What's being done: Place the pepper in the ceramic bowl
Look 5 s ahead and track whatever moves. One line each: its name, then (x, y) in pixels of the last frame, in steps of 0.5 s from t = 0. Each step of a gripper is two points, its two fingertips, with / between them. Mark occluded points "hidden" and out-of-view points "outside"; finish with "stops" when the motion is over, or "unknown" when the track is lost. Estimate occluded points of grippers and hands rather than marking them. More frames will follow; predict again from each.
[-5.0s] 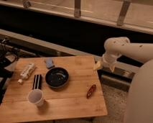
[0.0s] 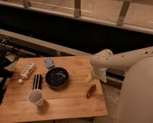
dark red pepper: (91, 91) (91, 91) (91, 91) (91, 91) (91, 92) (89, 94) (88, 95) (87, 96) (86, 96) (85, 96) (85, 94)
robot's right gripper: (87, 83)/(104, 81) (85, 87)/(100, 85) (86, 86)/(101, 84) (84, 87)/(98, 86) (82, 90)/(96, 88) (78, 94)/(92, 91) (79, 93)/(93, 91) (79, 93)/(93, 91) (82, 93)/(89, 92) (85, 91)/(86, 91) (85, 89)/(86, 88)

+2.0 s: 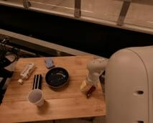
dark red pepper: (91, 92) (89, 94) (88, 95) (87, 96) (86, 96) (85, 96) (85, 94) (83, 87) (79, 81) (76, 75) (67, 71)
robot's right gripper: (82, 90)/(96, 88) (78, 94)/(92, 91) (79, 93)/(93, 91) (79, 93)/(93, 91) (82, 93)/(89, 92) (85, 91)/(86, 91) (85, 89)/(86, 88) (84, 79)/(85, 79) (79, 74)/(80, 74) (75, 69)/(76, 69) (66, 66)/(67, 65)

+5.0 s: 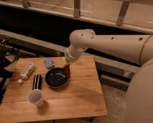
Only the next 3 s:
dark red pepper: (67, 71) (66, 72) (58, 70) (49, 68) (49, 70) (49, 73) (49, 74)
robot's right gripper: (66, 66)/(67, 65) (64, 67)/(65, 67) (57, 66)/(58, 65) (47, 64)/(48, 63) (48, 68)/(49, 67) (44, 70)/(51, 66) (41, 73)/(51, 67)

